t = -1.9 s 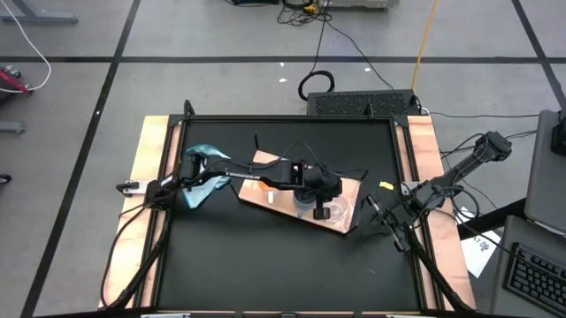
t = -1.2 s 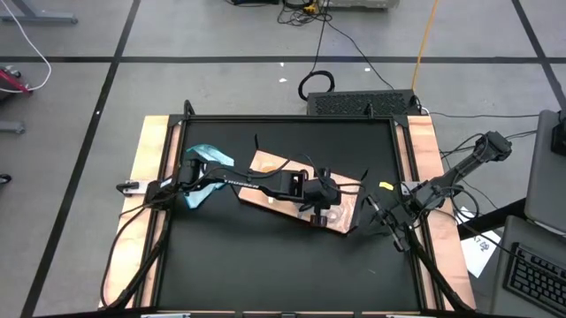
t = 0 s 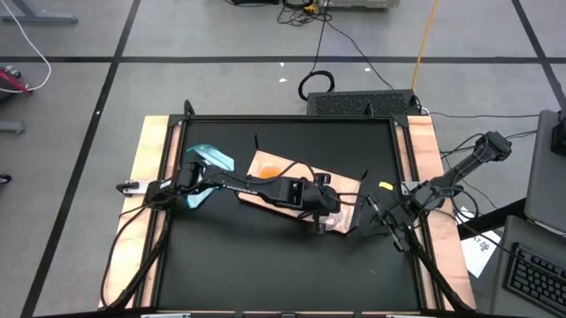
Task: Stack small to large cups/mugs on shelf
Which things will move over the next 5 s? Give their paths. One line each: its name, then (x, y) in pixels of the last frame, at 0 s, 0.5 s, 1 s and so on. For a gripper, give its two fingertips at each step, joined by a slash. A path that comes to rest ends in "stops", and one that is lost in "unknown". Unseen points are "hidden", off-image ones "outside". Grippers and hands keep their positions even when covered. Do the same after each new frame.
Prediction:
clear plastic mug: (331, 216) (332, 216) (332, 216) (333, 221) (335, 221) (332, 222) (328, 222) (320, 229) (309, 244) (302, 254) hidden
left gripper: (322, 216)/(325, 199) (324, 217)/(327, 200) (324, 217)/(327, 200) (323, 220)/(328, 203) (324, 219)/(327, 208) (322, 219)/(325, 210) (318, 218)/(320, 212) (312, 223)/(314, 219) (302, 239)/(304, 235) (295, 248)/(297, 244) (291, 249)/(294, 244)

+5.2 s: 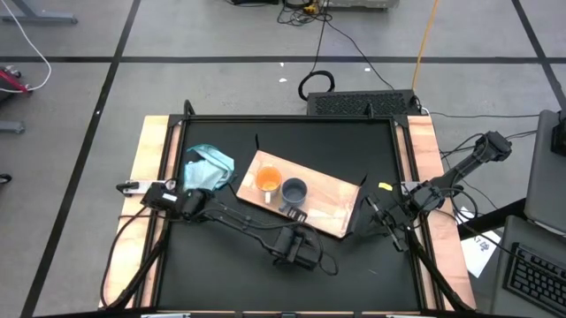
clear plastic mug: hidden hidden hidden hidden hidden (284, 254) (287, 248) (287, 244) (287, 239) (287, 235) (288, 235)
left gripper: (290, 249)/(293, 245) (287, 251)/(290, 247) (282, 258)/(285, 254) (282, 251)/(285, 248) (282, 252)/(286, 249) (283, 252)/(287, 252) (277, 242)/(298, 240) (275, 249)/(300, 252) (274, 249)/(296, 245) (273, 249)/(293, 238) (267, 240)/(261, 223)

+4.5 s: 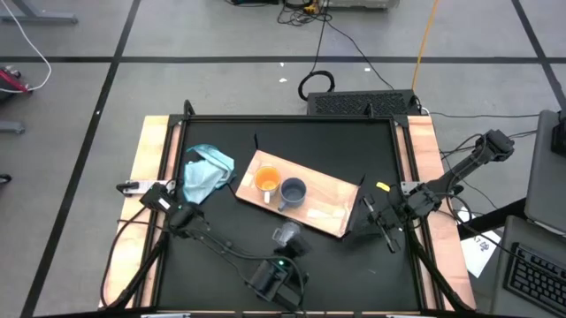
left gripper: (273, 249)/(293, 238) (267, 240)/(261, 223) (252, 219)/(244, 205) (235, 195)/(231, 185) (218, 170)/(218, 166) (218, 171)/(218, 168) (222, 178)/(222, 175) (222, 178)/(222, 175) (222, 178)/(222, 175) (223, 180)/(223, 177) (224, 182)/(224, 179)
right gripper: (356, 236)/(354, 232) (355, 241)/(353, 237) (338, 248)/(337, 243) (318, 255)/(316, 248) (297, 261)/(296, 253) (281, 263)/(280, 255) (272, 261)/(272, 253) (277, 268)/(280, 248) (280, 256)/(288, 236) (282, 252)/(292, 234) (283, 250)/(295, 233)

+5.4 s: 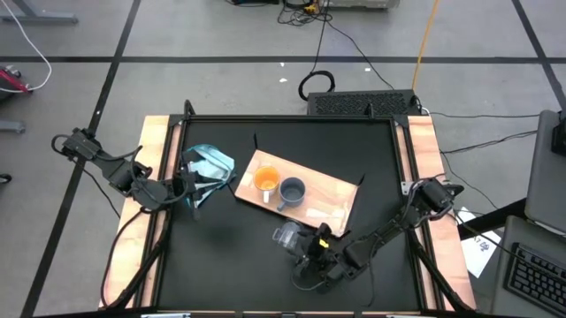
clear plastic mug: (287, 235) (281, 233) (279, 231) (277, 238) (275, 246) (273, 254) (306, 254) (312, 263) (316, 268) stops
right gripper: (285, 248)/(298, 232) (283, 246)/(294, 230) (285, 244)/(288, 241) (284, 246)/(288, 243) (284, 249)/(288, 245) (284, 251)/(287, 246) (308, 254)/(310, 248) (315, 261)/(316, 256) (317, 264)/(317, 259) stops

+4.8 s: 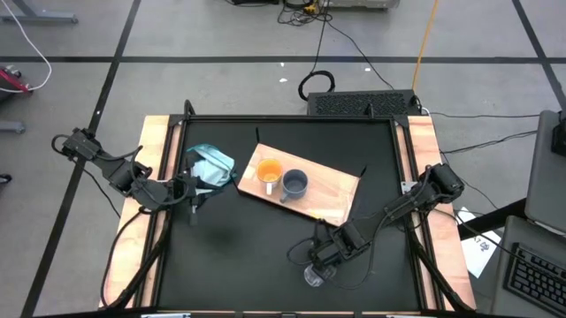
clear plastic mug: (317, 273) (317, 269) (315, 265) (311, 262) stops
left gripper: (222, 189)/(222, 186) (222, 189)/(222, 186) (222, 189)/(222, 186) (222, 189)/(222, 186) (222, 193)/(222, 189) (223, 195)/(223, 192) (222, 204)/(222, 200) (216, 204)/(216, 201) (206, 197)/(206, 194) (197, 186)/(197, 184) (198, 190)/(198, 187)
right gripper: (316, 268)/(315, 262) (314, 265)/(313, 259) (312, 261)/(311, 255) (313, 264)/(310, 251) (312, 271)/(310, 252) (315, 284)/(315, 265) (306, 282)/(306, 273) (305, 270)/(305, 266) (317, 259)/(318, 255) (341, 232)/(342, 228) (355, 207)/(356, 203)

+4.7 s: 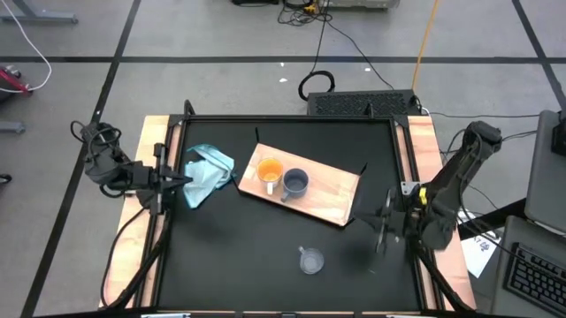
left gripper: (194, 181)/(194, 178) (202, 196)/(202, 193) (210, 197)/(210, 194) (216, 197)/(216, 194) stops
right gripper: (354, 216)/(355, 213) (356, 201)/(356, 197) (353, 208)/(353, 204) (351, 212)/(351, 209) (352, 215)/(351, 211) (354, 217)/(352, 209) (348, 224)/(346, 210) (339, 227)/(337, 208) (329, 235)/(329, 215) (323, 243)/(327, 225) (317, 246)/(322, 231)

